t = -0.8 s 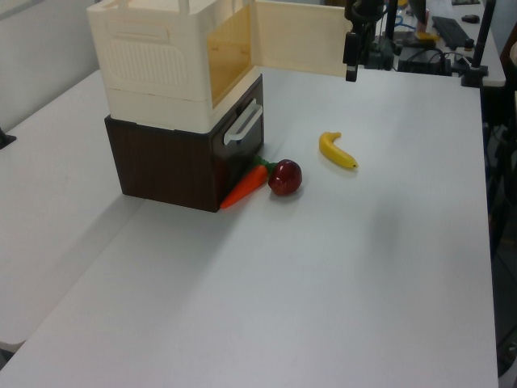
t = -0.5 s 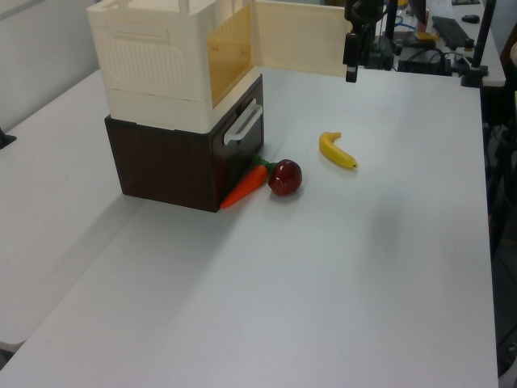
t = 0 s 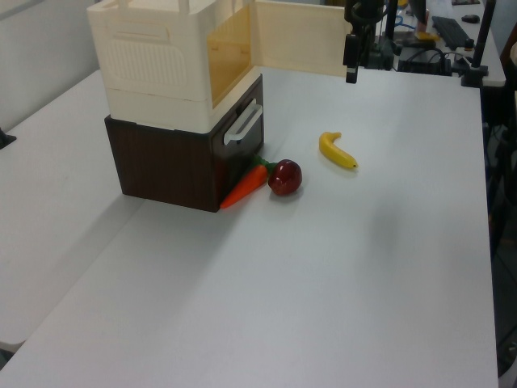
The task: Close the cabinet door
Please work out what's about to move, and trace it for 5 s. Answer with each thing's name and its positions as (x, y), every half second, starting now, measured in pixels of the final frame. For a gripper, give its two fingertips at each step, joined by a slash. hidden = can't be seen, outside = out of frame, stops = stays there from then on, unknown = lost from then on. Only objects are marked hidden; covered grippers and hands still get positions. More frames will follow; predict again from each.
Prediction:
cream cabinet door: (306, 38) (306, 38) (306, 38) (306, 38) (306, 38) (306, 38) (306, 38) (273, 51) (244, 55) (241, 55) (236, 54)
black robot gripper: (351, 82)/(351, 78) (354, 84)/(355, 81) (356, 83)/(357, 80) outside outside outside outside (299, 32)/(301, 30) (274, 47)/(276, 45) (256, 46)/(258, 43) (238, 43)/(240, 40)

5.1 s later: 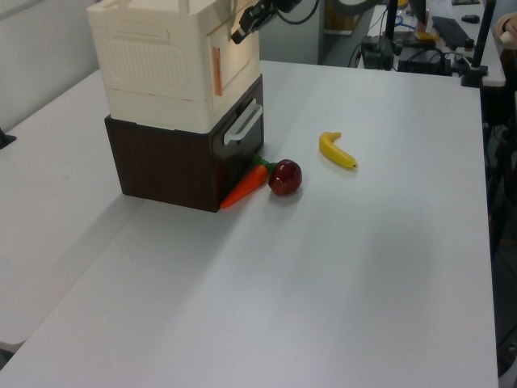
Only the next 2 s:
black robot gripper: (233, 41)/(235, 39) (232, 48)/(234, 45) (290, 87)/(291, 84) (345, 83)/(346, 80) (369, 74)/(370, 71)

